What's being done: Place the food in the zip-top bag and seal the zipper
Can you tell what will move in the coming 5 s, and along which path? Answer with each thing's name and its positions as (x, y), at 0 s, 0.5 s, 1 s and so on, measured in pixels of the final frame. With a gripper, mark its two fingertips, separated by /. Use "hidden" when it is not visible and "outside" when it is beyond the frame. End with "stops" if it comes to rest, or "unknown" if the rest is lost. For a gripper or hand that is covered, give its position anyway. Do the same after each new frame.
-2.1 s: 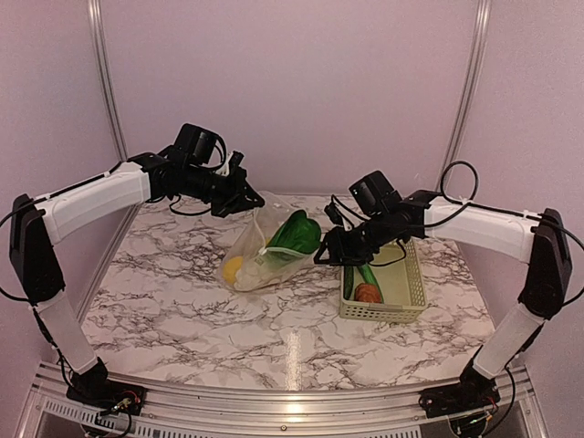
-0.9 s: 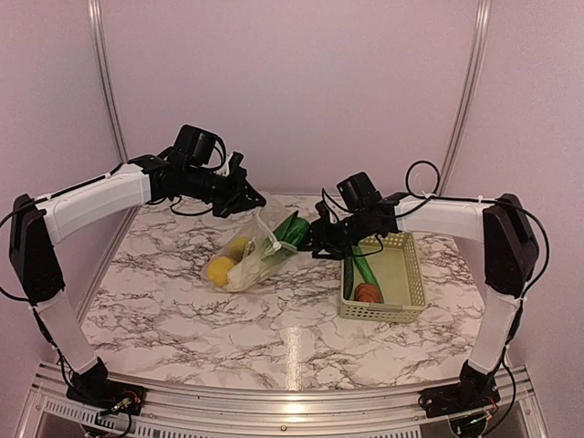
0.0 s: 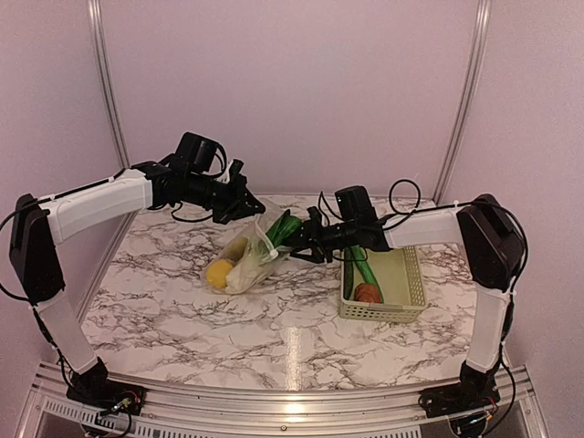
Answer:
clear zip-top bag with white dots: (250, 248) (261, 245) (276, 239) (282, 237) (253, 254) (259, 245) (262, 257) (262, 256) (262, 242) (266, 237) (266, 238)
green and white bok choy: (265, 249) (267, 239) (271, 228) (276, 230) (259, 247) (260, 239) (265, 256) (265, 257) (264, 249) (268, 243) (269, 244)
yellow lemon: (220, 274) (251, 275) (288, 274) (280, 278) (227, 280) (239, 277) (244, 287) (245, 287) (248, 284) hidden hidden
oblong yellow food: (236, 251) (266, 251) (304, 250) (300, 253) (263, 273) (269, 266) (275, 280) (274, 281) (272, 272) (280, 265) (280, 268)
robot's left gripper: (264, 210)/(264, 210) (257, 214)/(266, 208) (248, 222)/(254, 218) (262, 206)/(262, 206) (249, 238)/(249, 238) (248, 213)/(249, 213) (246, 234)/(246, 234) (242, 231)/(253, 230) (247, 209)/(247, 209) (247, 223)/(251, 223) (238, 213)/(239, 213)
robot's right gripper: (284, 243)/(291, 253) (283, 239)/(284, 239) (275, 217)/(282, 222) (280, 222)/(291, 229) (304, 200)/(316, 208) (301, 218)/(312, 225) (293, 212)/(303, 220) (296, 223)/(296, 223) (294, 199)/(294, 199) (296, 204)/(296, 204) (299, 203)/(299, 203)

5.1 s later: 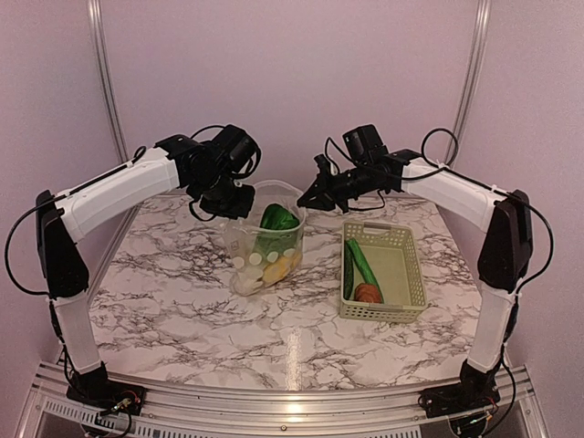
light green cucumber: (365, 268) (365, 268) (365, 268) (365, 268) (365, 268) (366, 269) (369, 251) (368, 218) (329, 188) (296, 199) (284, 196)
robot's left gripper: (240, 213)/(240, 213) (246, 213)/(246, 213) (247, 215)/(247, 215) (249, 216)/(249, 216) (247, 216)/(247, 216) (246, 217)/(246, 217) (247, 217)/(247, 217) (248, 217)/(249, 217) (255, 218)/(256, 218) (256, 216)/(257, 216) (257, 209)/(257, 209)
robot's right gripper: (299, 204)/(299, 204) (315, 196)/(327, 204) (384, 189)/(405, 194) (370, 233)/(384, 234) (346, 241)/(360, 241) (350, 250)/(360, 249) (355, 250)/(361, 249) (358, 176)/(364, 177) (336, 131)/(341, 134) (292, 151)/(298, 153) (281, 177)/(287, 178)

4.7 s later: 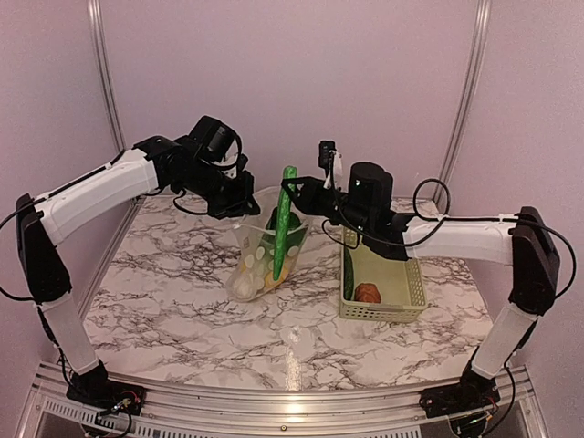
clear zip-top bag with white dots: (268, 244) (265, 247) (263, 249) (256, 259) (256, 256) (257, 251) (257, 250) (256, 251) (259, 247) (263, 250) (263, 250)
green and white bok choy: (271, 249) (265, 253) (263, 255) (259, 262) (260, 260) stops
yellow lemon: (249, 267) (245, 271) (242, 272) (236, 273) (238, 270) (240, 266) (240, 266) (239, 267) hidden hidden hidden
oblong yellow food: (276, 274) (273, 276) (271, 277) (264, 284) (263, 286) (263, 286) (263, 286) (264, 285) (283, 276) (270, 282) (269, 283)
light green cucumber: (283, 223) (286, 172) (284, 199) (268, 227) (265, 260) (265, 269) (265, 269) (266, 270) (272, 261) (272, 268) (273, 268)
robot's left gripper: (257, 211)/(258, 211) (255, 217)/(256, 217) (253, 219)/(254, 219) (244, 223)/(245, 222) (240, 220)/(241, 220) (239, 217)/(241, 216) (242, 219)/(243, 219) (237, 219)/(244, 217) (242, 217)/(242, 217) (249, 218)/(249, 218) (251, 221)/(251, 221)
robot's right gripper: (284, 182)/(290, 183) (291, 128)/(298, 129) (283, 158)/(290, 157) (261, 188)/(268, 188) (259, 215)/(278, 212) (282, 184)/(299, 180) (312, 208)/(325, 206) (293, 236)/(299, 235) (289, 210)/(289, 210) (302, 206)/(310, 208) (342, 222)/(350, 224)

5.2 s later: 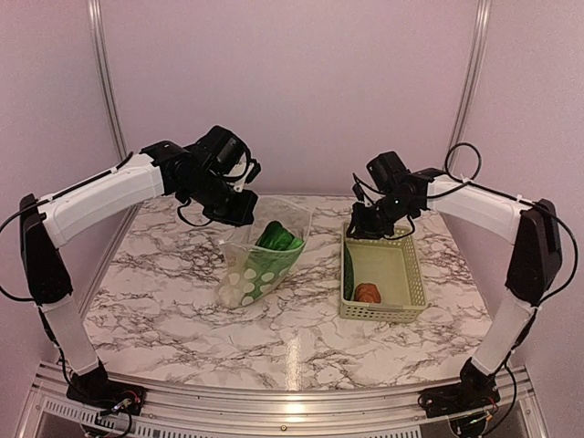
dark green cucumber: (348, 272) (348, 272) (348, 272) (349, 272) (363, 215) (317, 185) (284, 188) (269, 201) (258, 228) (251, 263) (253, 265)
robot's right gripper: (348, 235)/(353, 236) (354, 241)/(358, 242) (345, 255)/(353, 256) (342, 254)/(349, 256) (361, 204)/(366, 205) (320, 134)/(325, 136) (269, 158)/(274, 157) (268, 163)/(274, 163) (266, 193)/(272, 193) (258, 210)/(273, 208) (298, 191)/(309, 190)

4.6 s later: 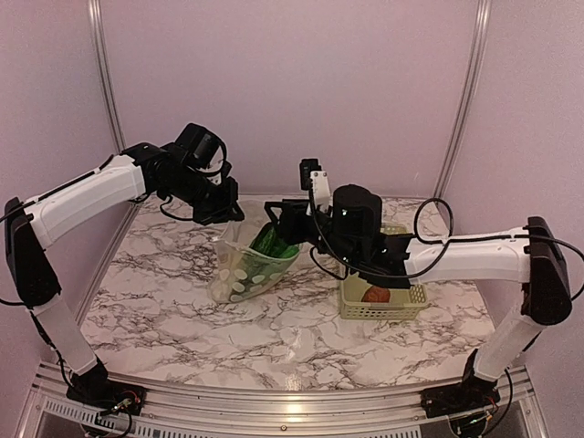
clear zip-top bag with white dots: (255, 254) (256, 254) (257, 254) (257, 254) (257, 254) (257, 254) (257, 254) (257, 255) (257, 255) (251, 261) (247, 263)
dark green cucumber: (253, 265) (253, 265) (254, 266) (254, 266) (254, 266) (254, 266) (254, 267) (254, 268) (254, 268) (250, 271) (246, 274)
reddish-brown potato: (376, 296) (376, 296) (376, 296) (376, 296) (376, 296) (376, 296) (375, 296) (372, 285) (323, 222) (266, 217) (256, 226)
robot's left gripper: (242, 217)/(242, 217) (243, 220)/(245, 219) (243, 221)/(244, 220) (243, 221)/(244, 220) (244, 221)/(245, 221) (245, 222)/(245, 222) (245, 225)/(245, 225) (245, 229)/(245, 229) (245, 229)/(245, 229) (243, 225)/(243, 225) (235, 224)/(236, 224)
robot's right gripper: (267, 204)/(282, 203) (293, 203)/(303, 202) (305, 205)/(318, 206) (370, 218)/(383, 219) (370, 267)/(383, 266) (370, 283)/(392, 285) (363, 293)/(388, 297) (361, 282)/(379, 287) (320, 201)/(336, 206) (248, 203)/(265, 206) (240, 207)/(259, 210)

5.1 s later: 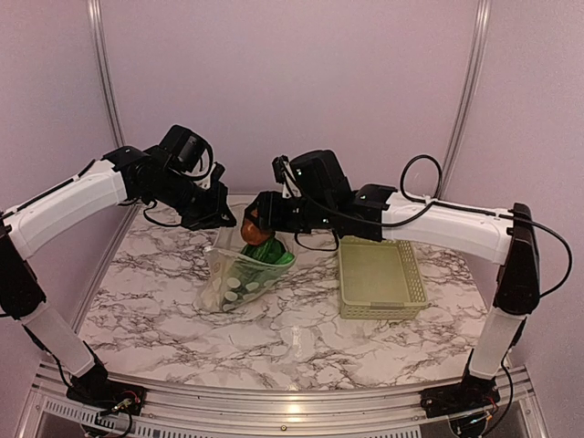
clear zip-top bag with white dots: (246, 264) (245, 263) (245, 259) (245, 260) (247, 260) (247, 260) (247, 262) (247, 269) (256, 274) stops
green and white bok choy: (250, 266) (249, 266) (248, 263) (248, 263) (249, 263) (250, 263) (250, 265) (251, 270) (258, 278) stops
oblong yellow food: hidden hidden hidden hidden hidden hidden hidden (267, 290) (276, 298) stops
light green cucumber: (260, 278) (258, 279) (255, 280) (256, 280) (257, 280) (259, 281) (259, 282) (258, 283) (268, 288) stops
dark green cucumber: (245, 275) (244, 275) (246, 274) (247, 274) (247, 274) (248, 274) (247, 275) (243, 277) (252, 287) stops
reddish-brown potato: (257, 227) (244, 240) (221, 273) (222, 274) (225, 276) (226, 276) (226, 274) (226, 271) (235, 288) stops
robot's left gripper: (234, 224)/(235, 223) (230, 225)/(231, 224) (229, 224)/(230, 224) (235, 228)/(236, 228) (238, 227)/(239, 227) (239, 228)/(240, 228) (240, 228)/(241, 228) (236, 227)/(245, 226) (166, 217)/(181, 219) (197, 262)/(207, 271) (217, 256)/(225, 264)
robot's right gripper: (247, 212)/(266, 216) (235, 217)/(257, 220) (264, 193)/(284, 195) (253, 284)/(260, 269) (259, 282)/(264, 270) (251, 270)/(253, 265) (253, 270)/(255, 265) (254, 258)/(254, 258) (259, 248)/(259, 248) stops

